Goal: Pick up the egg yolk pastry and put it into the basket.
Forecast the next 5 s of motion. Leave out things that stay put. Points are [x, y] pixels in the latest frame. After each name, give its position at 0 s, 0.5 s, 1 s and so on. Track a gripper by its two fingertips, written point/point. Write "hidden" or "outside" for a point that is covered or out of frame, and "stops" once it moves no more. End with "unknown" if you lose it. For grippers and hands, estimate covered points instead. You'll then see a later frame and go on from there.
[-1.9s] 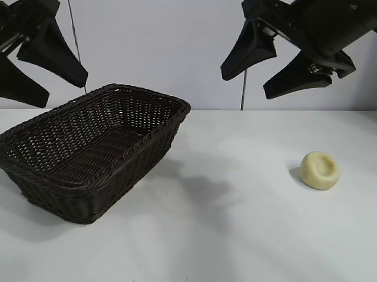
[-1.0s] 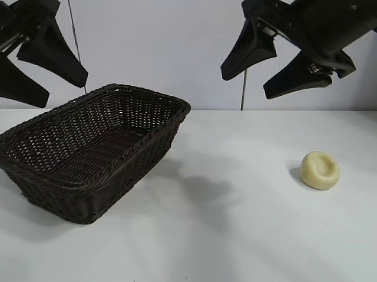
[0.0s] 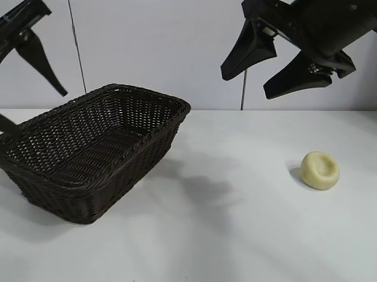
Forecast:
dark brown wicker basket: [93, 151] [93, 151] [93, 151] [93, 151] [94, 151] [98, 155] [115, 145] [136, 148] [144, 154] [136, 157] [134, 160]
left gripper: [65, 94]/[19, 133] [25, 112]/[0, 147] [24, 122]/[0, 157] [38, 153]/[4, 189] [39, 178]/[19, 202] [33, 182]/[23, 198] [41, 161]/[32, 173] [65, 145]/[52, 151] [78, 143]/[63, 147] [70, 154]/[56, 157] [75, 155]/[50, 159]

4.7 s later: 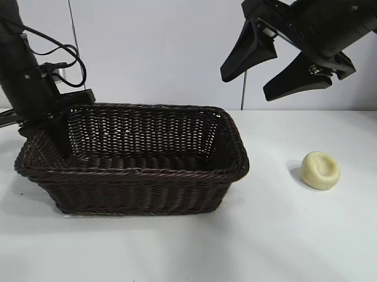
left gripper: [67, 157]/[54, 161] [80, 153]/[47, 158] [86, 148]/[38, 154] [55, 130]/[22, 137] [19, 110]/[5, 116] [2, 108]/[0, 114] outside outside outside outside outside
right gripper: [223, 78]/[266, 96] [223, 78]/[266, 96] [223, 78]/[266, 96] [223, 78]/[266, 96] [223, 78]/[266, 96] [223, 78]/[266, 96] [223, 78]/[266, 97] [223, 79]/[265, 98] [223, 81]/[265, 100] [224, 82]/[266, 101] [249, 91]/[293, 108]

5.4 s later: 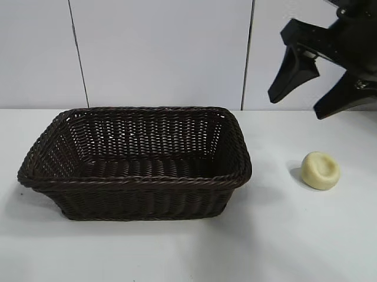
pale yellow egg yolk pastry: [320, 170] [320, 170] [320, 170] [320, 171] [321, 149] [324, 88] [241, 85] [167, 82] [158, 122] [157, 147] [157, 168]
right gripper: [272, 99]/[317, 115] [308, 112]/[353, 129] [302, 140]/[344, 155] [302, 170]/[341, 182] [316, 154]/[339, 150] [318, 94]/[343, 90] [235, 91]/[261, 86] [162, 90]/[188, 87] [151, 113]/[179, 112] [145, 105]/[180, 111] [155, 101]/[196, 112]

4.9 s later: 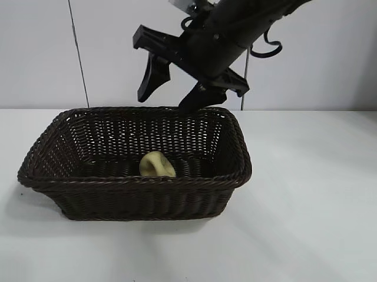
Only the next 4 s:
right gripper: [141, 99]/[181, 111] [230, 110]/[272, 118] [325, 114]/[369, 120] [338, 116]/[376, 122] outside outside outside outside outside

